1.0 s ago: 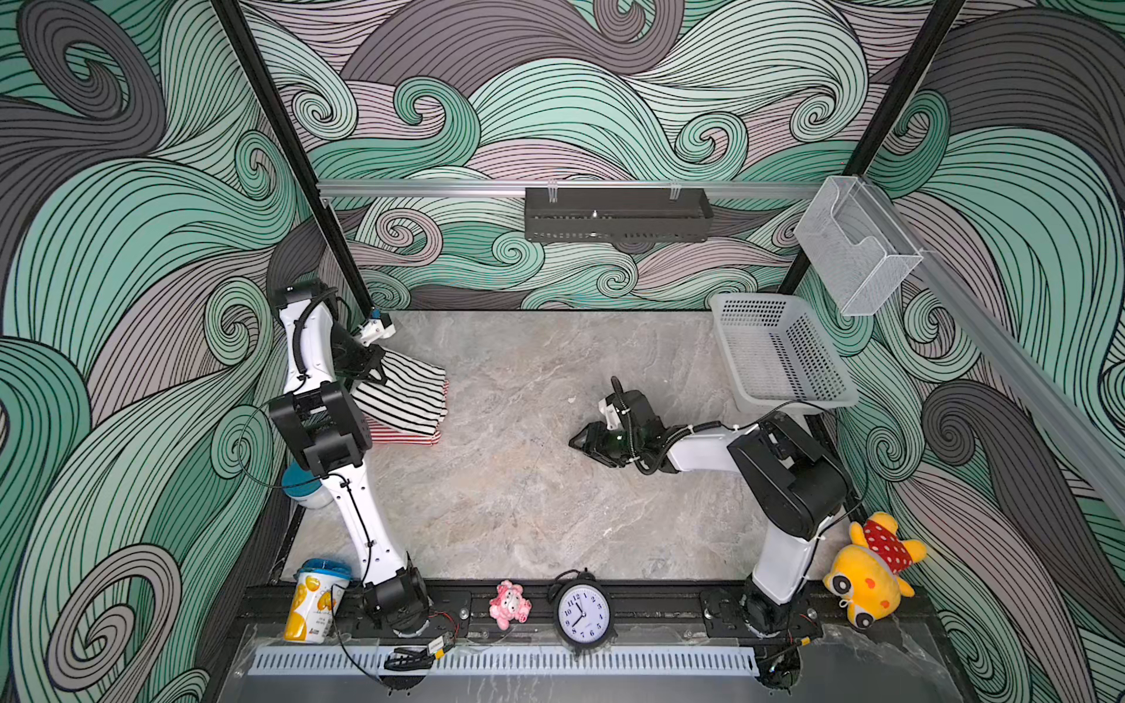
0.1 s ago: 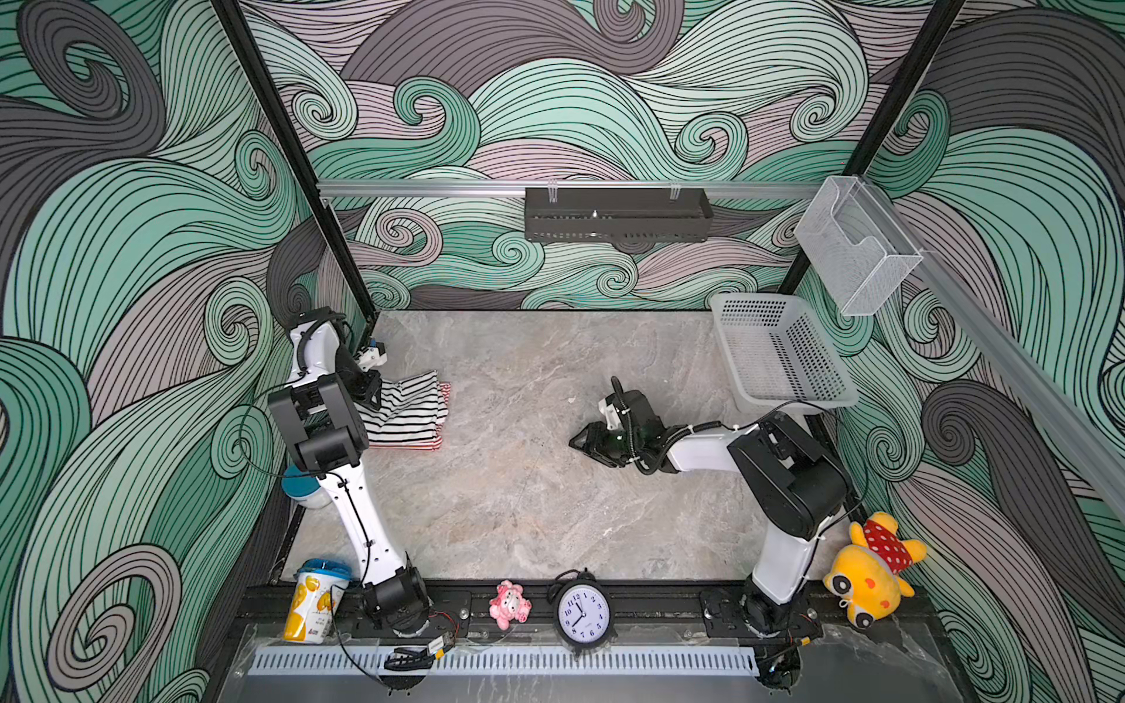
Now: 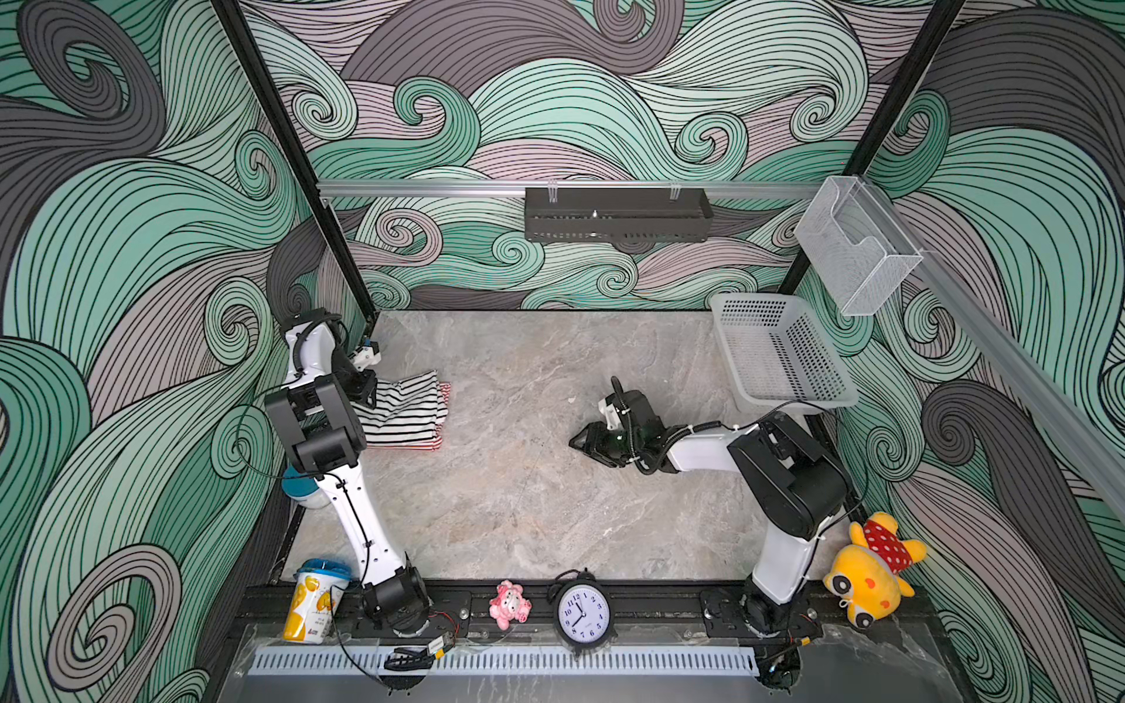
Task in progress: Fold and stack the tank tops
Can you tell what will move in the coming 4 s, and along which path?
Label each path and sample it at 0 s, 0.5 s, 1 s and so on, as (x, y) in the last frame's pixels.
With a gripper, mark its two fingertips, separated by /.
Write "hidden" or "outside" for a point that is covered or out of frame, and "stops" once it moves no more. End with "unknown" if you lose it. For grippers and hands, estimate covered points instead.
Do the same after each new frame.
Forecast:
robot's left gripper: (357, 405)/(374, 407) (344, 412)/(361, 414) (336, 410)/(355, 412) (349, 384)/(369, 386) (419, 406)/(459, 411) (429, 420)/(467, 421) (427, 408)/(465, 410) stops
robot's right gripper: (570, 444)/(583, 452) (570, 444)/(583, 452) (570, 446)/(584, 454) (576, 440)/(593, 448) (642, 402)/(677, 416) (734, 430)/(778, 449) (717, 416)/(760, 425) (698, 407)/(739, 409) (697, 403)/(738, 404)

